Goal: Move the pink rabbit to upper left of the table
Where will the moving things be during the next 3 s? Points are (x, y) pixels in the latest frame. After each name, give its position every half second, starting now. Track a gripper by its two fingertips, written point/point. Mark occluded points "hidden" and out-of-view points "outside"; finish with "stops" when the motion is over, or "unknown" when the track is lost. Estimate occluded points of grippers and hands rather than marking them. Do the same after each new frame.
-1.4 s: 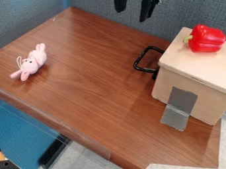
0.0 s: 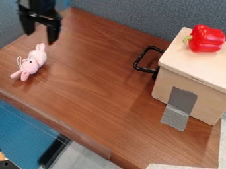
pink plush rabbit: (32, 63) (32, 63) (34, 62) (46, 44) (76, 18) (101, 31) (106, 40)
black robot gripper: (29, 35)/(50, 44) (27, 47)/(47, 56) (30, 57)/(46, 64) (46, 40)/(57, 46) (77, 12)/(86, 18) (101, 24)/(111, 30) (101, 31)/(117, 38)

